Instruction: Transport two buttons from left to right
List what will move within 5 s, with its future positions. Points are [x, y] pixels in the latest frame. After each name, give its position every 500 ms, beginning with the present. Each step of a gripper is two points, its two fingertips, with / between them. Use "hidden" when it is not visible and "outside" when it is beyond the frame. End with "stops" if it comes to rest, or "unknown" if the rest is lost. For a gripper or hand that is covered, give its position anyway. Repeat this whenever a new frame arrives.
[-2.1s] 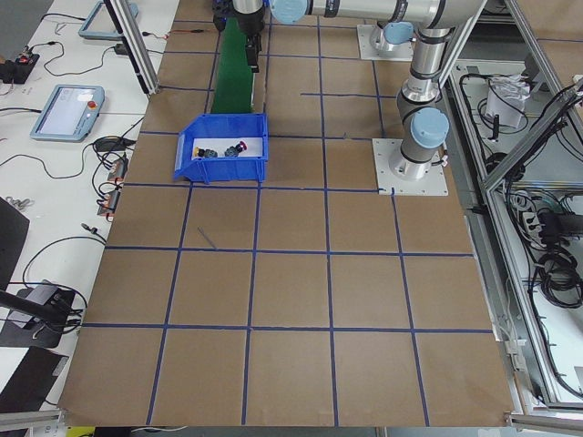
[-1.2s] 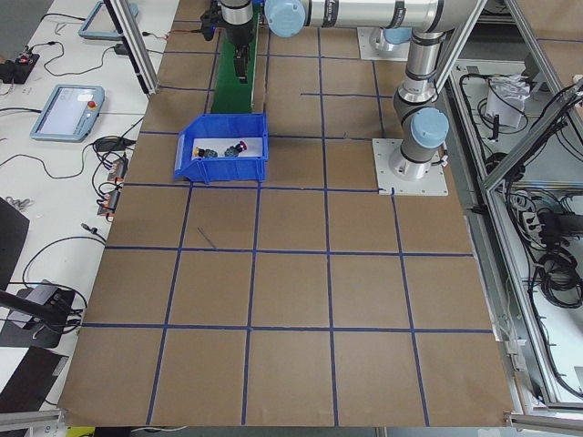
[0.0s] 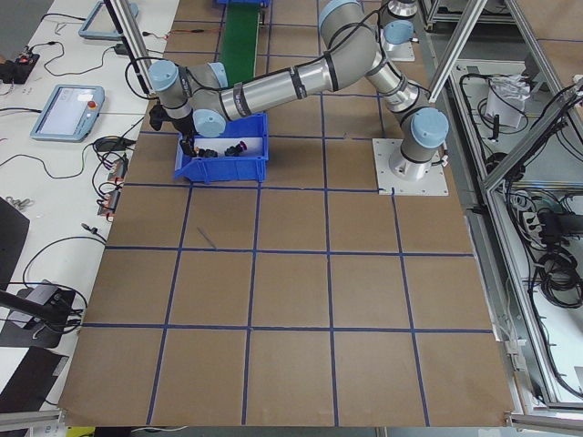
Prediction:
yellow push button: [206, 153] [206, 153] [206, 153] [205, 152] [203, 150] [211, 123] [219, 93] [225, 80] [227, 87] [229, 89] hidden
robot's left gripper: [195, 156]/[198, 136] [198, 162]/[201, 143] [203, 164]/[206, 145] [206, 164]/[207, 150] [204, 158]/[205, 150] [210, 116]/[211, 107] [225, 75]/[226, 68] [224, 89]/[225, 83] [229, 92]/[230, 84] [218, 95]/[219, 79] [205, 118]/[207, 99]

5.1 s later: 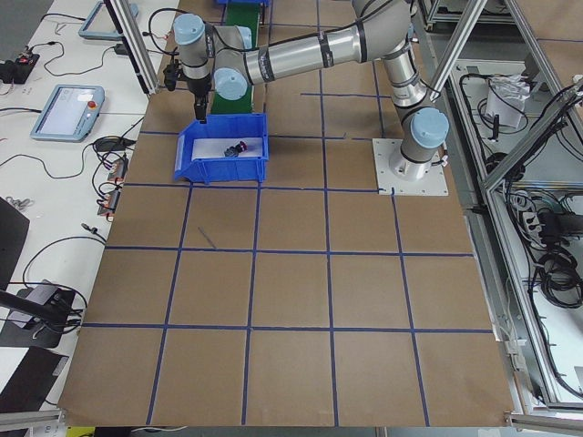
red push button: [235, 149] [235, 149] [235, 149] [235, 149] [235, 149] [235, 149] [235, 149] [235, 149] [235, 149] [236, 138] [236, 128]
robot's left gripper: [204, 122]/[206, 103] [208, 125]/[210, 105] [211, 125]/[213, 105] [220, 141]/[214, 122] [235, 145]/[224, 129] [243, 149]/[232, 134] [241, 154]/[229, 139] [238, 160]/[227, 145] [234, 161]/[225, 148] [230, 158]/[226, 151] [230, 144]/[225, 137]
robot's right gripper: outside outside outside outside outside [274, 6]/outside [259, 29]/[264, 17] [242, 44]/[250, 33] [232, 64]/[239, 52] [233, 75]/[239, 63] [236, 71]/[239, 64]

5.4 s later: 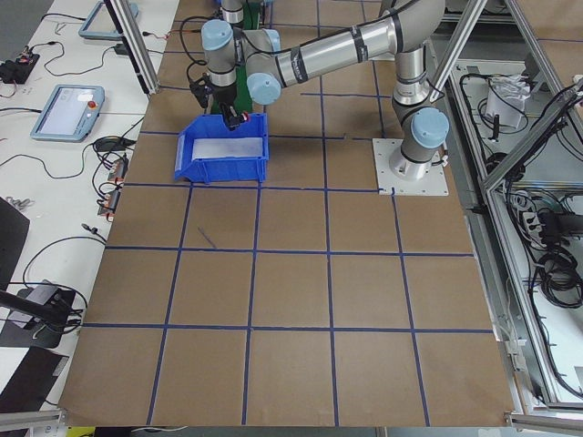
red push button: [237, 120] [234, 111] [231, 101] [229, 92] [229, 94] [230, 96] [230, 94] [230, 92] [230, 89] stops
robot's left gripper: [232, 130]/[227, 123] [229, 97]/[224, 90] [223, 94]/[219, 88] [223, 101]/[219, 94] [226, 103]/[217, 89] [221, 95]/[215, 80] [222, 85]/[223, 69] [237, 74]/[240, 57] [242, 69]/[246, 53] stops
robot's right gripper: [237, 66]/[238, 60] [234, 28]/[235, 22] outside outside outside outside outside outside stops

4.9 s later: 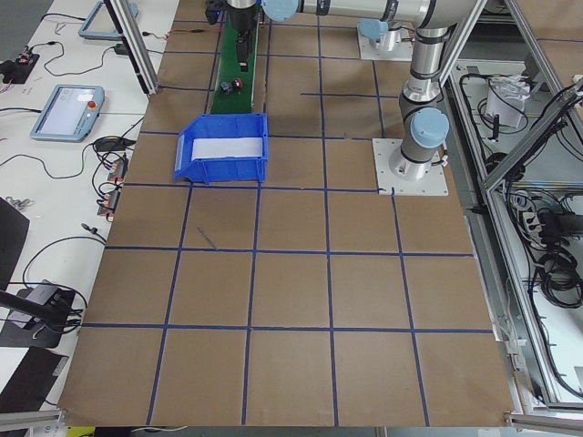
red push button: [231, 86] [231, 83] [231, 81] [232, 79] [232, 77] [232, 75] [232, 73] [233, 71] [233, 69] stops
robot's left gripper: [245, 72]/[249, 54] [245, 72]/[249, 54] [245, 71]/[249, 53] [245, 72]/[249, 54] [259, 72]/[262, 55] stops
robot's right gripper: outside outside outside outside [230, 17]/[225, 12] [237, 40]/[231, 34] [239, 51]/[232, 44] [234, 59]/[227, 51] [228, 63]/[221, 55] [230, 68]/[223, 61] [231, 71]/[225, 63]

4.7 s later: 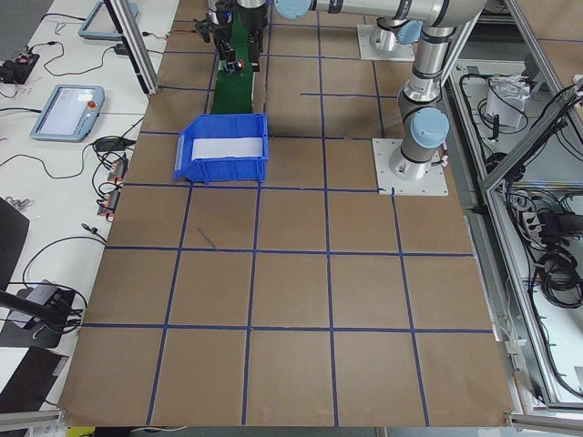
red push button: [233, 66] [234, 64] [232, 50] [227, 24] hidden hidden hidden hidden hidden hidden hidden
robot's right gripper: [230, 69]/[224, 61] [231, 71]/[225, 64] [228, 61]/[223, 56] [222, 19]/[219, 14] outside outside outside outside outside stops

